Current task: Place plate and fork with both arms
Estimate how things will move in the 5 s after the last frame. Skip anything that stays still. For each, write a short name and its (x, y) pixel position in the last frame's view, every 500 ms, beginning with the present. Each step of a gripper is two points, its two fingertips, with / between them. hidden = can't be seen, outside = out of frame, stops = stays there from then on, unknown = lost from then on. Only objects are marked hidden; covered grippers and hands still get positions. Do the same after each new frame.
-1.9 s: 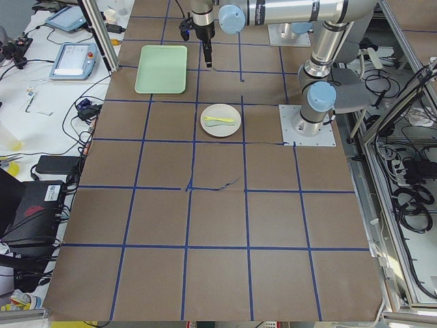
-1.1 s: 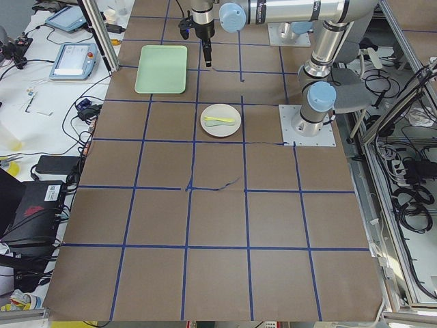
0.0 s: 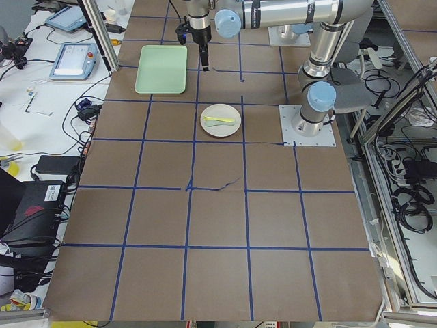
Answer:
white round plate: (221, 120) (221, 120) (221, 120) (221, 120) (221, 120) (221, 120) (221, 120) (217, 119) (202, 104) (182, 84) (167, 72)
yellow plastic fork: (219, 120) (219, 120) (219, 120) (219, 120) (219, 120) (219, 120) (219, 120) (216, 120) (201, 104) (186, 87) hidden
robot's left gripper: (206, 71)/(204, 58) (206, 72)/(205, 59) (205, 89)/(201, 76) (205, 124)/(204, 109) (216, 139)/(215, 126) (220, 143)/(220, 130) (222, 143)/(222, 135) (218, 139)/(218, 138) (205, 123)/(205, 122) (181, 93)/(181, 92) (164, 80)/(164, 79)

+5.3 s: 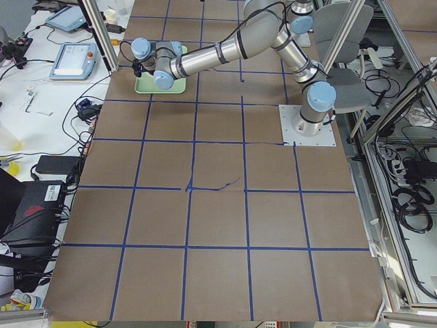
robot's left gripper: (162, 80)/(162, 79) (163, 81)/(163, 80) (161, 80)/(161, 76) (160, 85)/(160, 71) (169, 93)/(171, 78) (178, 97)/(180, 82) (182, 96)/(184, 81) stops
robot's right gripper: (202, 1)/outside (202, 1)/outside (200, 2)/outside (182, 10)/(183, 2) (168, 31)/(168, 25) (164, 51)/(164, 46) (165, 61)/(164, 56) (166, 65)/(166, 60) stops

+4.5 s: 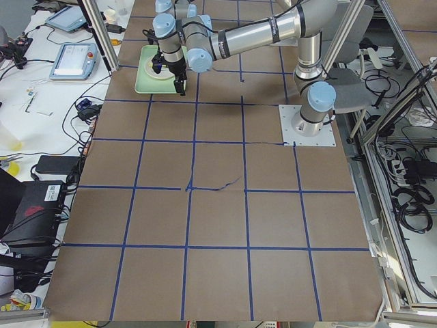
yellow plastic fork: (159, 66) (159, 65) (159, 65) (158, 64) (156, 56) (154, 48) hidden hidden hidden hidden (165, 55)
robot's left gripper: (183, 96)/(185, 81) (183, 96)/(185, 81) (183, 97)/(184, 82) (182, 97)/(184, 82) (181, 97)/(183, 83) (179, 98)/(182, 83) (180, 98)/(182, 83) (180, 98)/(182, 83) (180, 95)/(182, 80) (186, 79)/(187, 65) (200, 69)/(200, 57)
robot's right gripper: (167, 67)/(167, 62) (167, 67)/(167, 61) (168, 67)/(167, 62) (168, 66)/(168, 64) (166, 61)/(166, 60) (163, 50)/(163, 49) (168, 50)/(168, 48) (170, 51)/(170, 49) (172, 41)/(172, 33) (185, 18)/(184, 8) (200, 1)/outside

